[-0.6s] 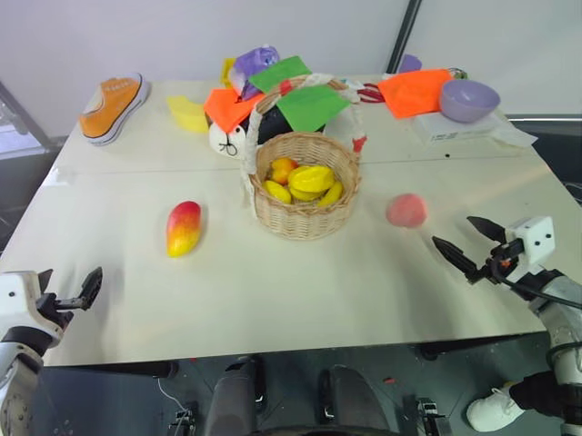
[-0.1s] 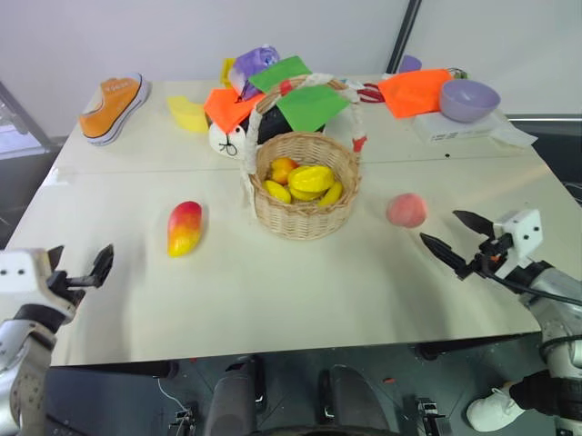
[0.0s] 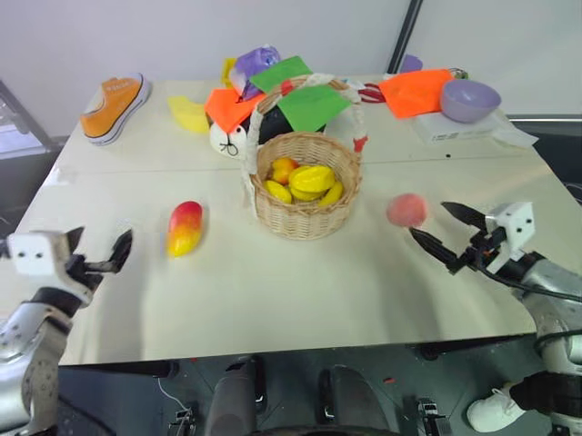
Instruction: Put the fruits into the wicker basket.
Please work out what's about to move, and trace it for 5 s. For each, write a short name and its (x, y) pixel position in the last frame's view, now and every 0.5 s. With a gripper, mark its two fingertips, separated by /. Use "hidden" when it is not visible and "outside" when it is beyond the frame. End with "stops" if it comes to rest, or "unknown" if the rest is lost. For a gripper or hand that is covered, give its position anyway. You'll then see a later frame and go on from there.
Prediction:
red and yellow mango: (184, 228) (186, 226) (187, 224) (252, 191) (307, 174) (321, 192) (315, 192) (307, 193) (306, 193) (307, 191) (348, 182)
pink peach: (406, 211) (409, 212) (412, 213) (417, 214) (417, 214) (414, 212) (415, 208) (328, 164) (290, 157) (278, 160) (327, 150)
wicker basket: (304, 171) (307, 170) (311, 170) (316, 170) (316, 170) (311, 170) (308, 170) (303, 170) (301, 169) (302, 168) (352, 158)
left gripper: (85, 226)/(131, 229) (128, 223)/(164, 227) (171, 221)/(197, 224) (235, 184)/(264, 204) (290, 153)/(318, 182) (303, 155)/(332, 195) (302, 202)/(326, 243) (230, 203)/(257, 235) (236, 194)/(265, 227) (247, 189)/(277, 222) (255, 186)/(285, 220)
right gripper: (409, 228)/(441, 203) (365, 259)/(387, 221) (321, 291)/(334, 239) (320, 281)/(335, 231) (348, 251)/(372, 213) (400, 213)/(435, 198) (401, 208)/(427, 200) (314, 178)/(347, 145) (321, 157)/(355, 131) (354, 147)/(387, 128) (405, 138)/(414, 135)

